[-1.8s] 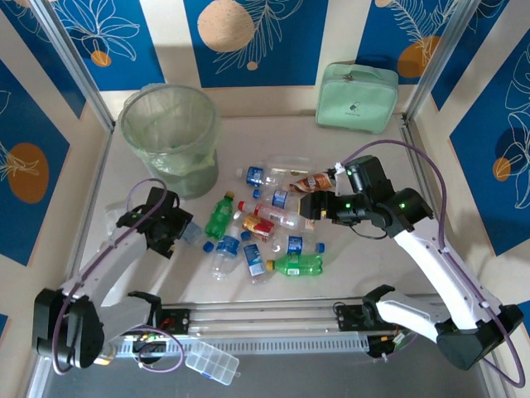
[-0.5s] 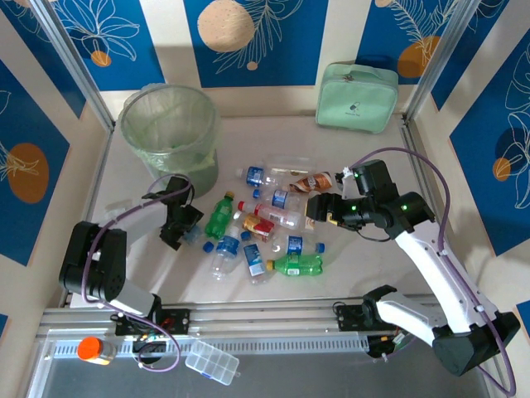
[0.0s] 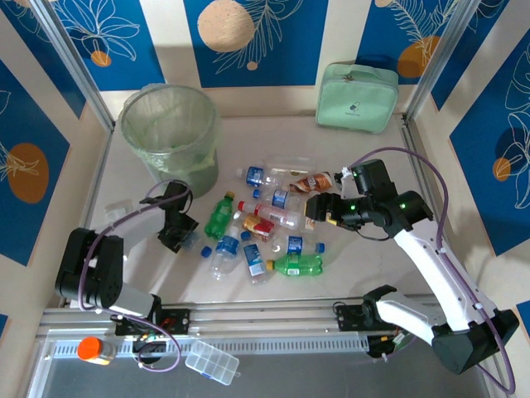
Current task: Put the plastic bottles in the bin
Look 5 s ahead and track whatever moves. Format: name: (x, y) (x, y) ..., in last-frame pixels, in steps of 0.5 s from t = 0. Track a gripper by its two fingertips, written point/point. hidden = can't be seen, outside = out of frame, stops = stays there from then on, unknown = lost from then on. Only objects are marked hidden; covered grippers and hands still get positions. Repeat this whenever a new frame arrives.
clear bottle with blue cap: (185, 237) (181, 245) (179, 233) (177, 220) (181, 168) (176, 116) (172, 109) (175, 122) (179, 131) (183, 140) (183, 141)
robot's left gripper: (179, 246)/(190, 231) (175, 251)/(185, 238) (168, 235)/(178, 222) (169, 218)/(181, 208) (181, 162)/(194, 160) (175, 97)/(189, 90) (162, 107)/(171, 95) (175, 137)/(185, 125) (177, 151)/(193, 129) (167, 123)/(185, 100) (166, 133)/(192, 115)
robot's right gripper: (308, 212)/(329, 218) (308, 211)/(329, 217) (297, 211)/(318, 213) (273, 213)/(294, 205) (267, 187)/(288, 174) (291, 175)/(313, 169) (299, 184)/(322, 180) (300, 188)/(323, 184) (300, 190)/(323, 187) (301, 192)/(324, 187) (289, 221)/(310, 209)

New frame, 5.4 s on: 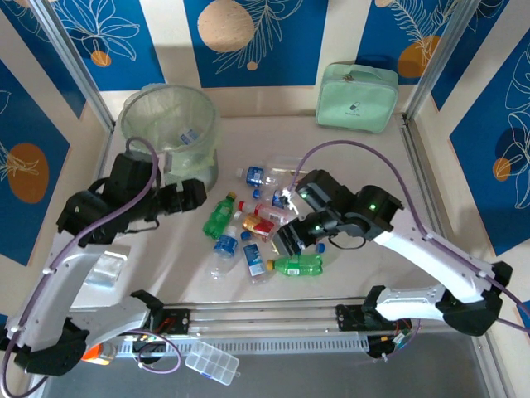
green bottle with yellow cap: (296, 265) (296, 265) (296, 265) (294, 271) (294, 269) (293, 265) (293, 258) (292, 242) (286, 218) (280, 193) (275, 182)
robot's left gripper: (172, 197)/(202, 191) (169, 231)/(199, 224) (172, 237)/(201, 228) (175, 236)/(203, 226) (176, 236)/(204, 226) (178, 233)/(205, 222) (179, 231)/(206, 220) (190, 214)/(216, 206) (221, 203)/(243, 203) (254, 190)/(267, 195) (250, 159)/(263, 164)
robot's right gripper: (279, 243)/(299, 228) (284, 277)/(297, 252) (298, 280)/(305, 254) (299, 281)/(306, 255) (297, 278)/(304, 257) (295, 274)/(303, 256) (293, 267)/(302, 250) (286, 247)/(300, 232) (275, 200)/(289, 195) (269, 180)/(280, 178) (264, 201)/(273, 194)

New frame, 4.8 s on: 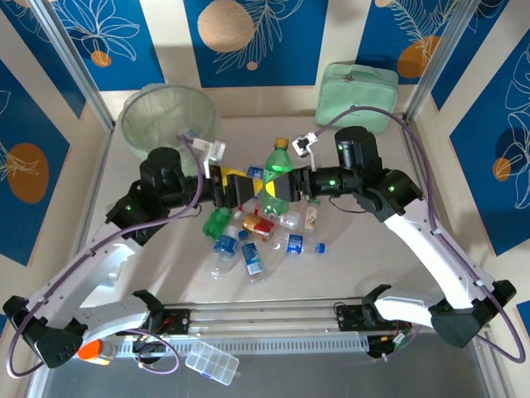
green bottle with yellow cap: (277, 178) (272, 188) (269, 192) (267, 190) (246, 173) (213, 145) (179, 117) (178, 141) (184, 172) stops
robot's left gripper: (245, 175)/(261, 182) (267, 160)/(274, 161) (271, 161)/(273, 162) (269, 160)/(271, 161) (256, 149)/(259, 149) (218, 93)/(223, 91) (148, 79)/(154, 73) (159, 130)/(165, 125) (157, 146)/(173, 132) (159, 122)/(180, 110) (202, 165)/(227, 167)
robot's right gripper: (268, 187)/(278, 183) (262, 206)/(271, 198) (261, 207)/(270, 200) (259, 207)/(272, 198) (265, 201)/(281, 191) (288, 176)/(311, 171) (295, 185)/(320, 180) (300, 193)/(327, 189) (302, 197)/(330, 193) (300, 202)/(328, 196) (300, 203)/(329, 197)

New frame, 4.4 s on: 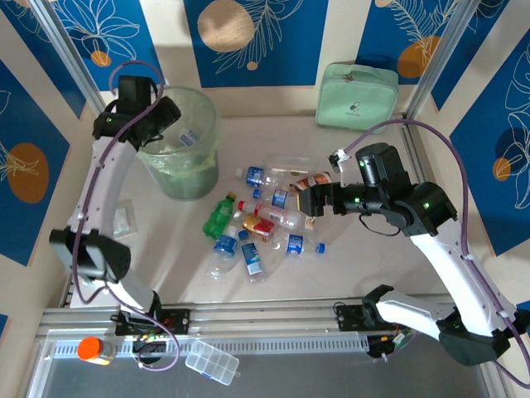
clear bottle with white cap and blue label: (224, 253) (224, 253) (224, 253) (224, 253) (224, 253) (223, 252) (222, 238) (225, 192) (205, 131) (183, 103) hidden
robot's left gripper: (153, 127)/(172, 112) (196, 146)/(221, 145) (203, 227)/(226, 229) (205, 256)/(229, 258) (210, 262)/(232, 264) (213, 261)/(230, 263) (215, 248)/(231, 251) (222, 214)/(238, 218) (203, 140)/(218, 135) (179, 116)/(191, 104) (178, 142)/(186, 128)
robot's right gripper: (301, 200)/(329, 195) (299, 203)/(329, 197) (299, 211)/(329, 206) (297, 213)/(327, 208) (297, 215)/(326, 210) (298, 214)/(327, 209) (298, 212)/(327, 207) (296, 210)/(325, 205) (298, 208)/(327, 204) stops

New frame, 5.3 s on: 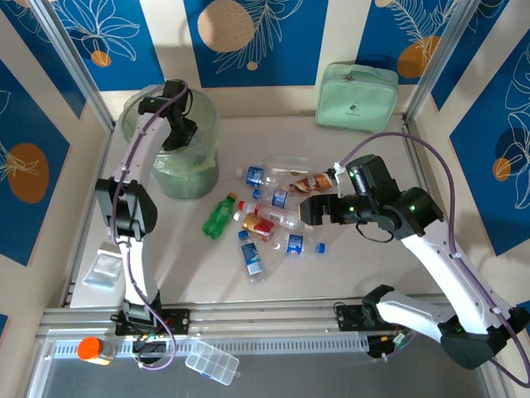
green bottle with yellow cap: (219, 216) (219, 216) (219, 216) (219, 216) (219, 216) (219, 216) (219, 216) (218, 216) (215, 214) (210, 203) (221, 170)
robot's left gripper: (180, 152)/(188, 138) (179, 154)/(194, 129) (169, 137)/(186, 108) (165, 128)/(189, 103) (194, 178)/(221, 179) (192, 217)/(217, 222) (207, 219)/(228, 225) (206, 217)/(226, 223) (207, 217)/(221, 221) (201, 208)/(215, 213) (214, 178)/(228, 185)
robot's right gripper: (304, 211)/(334, 208) (305, 210)/(334, 207) (303, 211)/(333, 207) (301, 211)/(330, 205) (298, 210)/(326, 204) (291, 219)/(319, 213) (293, 223)/(320, 217) (295, 224)/(322, 218) (294, 223)/(321, 217) (293, 220)/(320, 214) (297, 203)/(324, 196)

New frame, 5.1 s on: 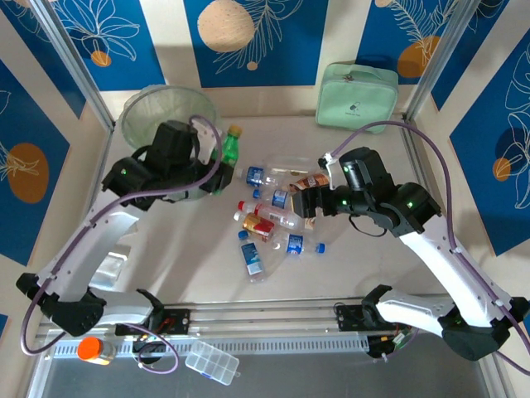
green bottle with yellow cap: (224, 162) (213, 111) (186, 116) (180, 123) (182, 128) (185, 130) stops
robot's left gripper: (215, 165)/(230, 172) (205, 118)/(221, 115) (183, 123)/(190, 109) (178, 136)/(182, 122) (187, 142)/(192, 126) (187, 141)/(195, 115) (173, 113)/(186, 87) (183, 157)/(207, 146) (200, 224)/(224, 220) (218, 254)/(245, 246) (233, 266)/(261, 257)
robot's right gripper: (297, 200)/(325, 193) (299, 195)/(328, 188) (300, 197)/(328, 190) (302, 200)/(332, 195) (305, 201)/(335, 196) (306, 201)/(336, 195) (305, 201)/(335, 193) (294, 220)/(321, 209) (287, 230)/(314, 219) (298, 234)/(326, 227) (311, 232)/(339, 227)

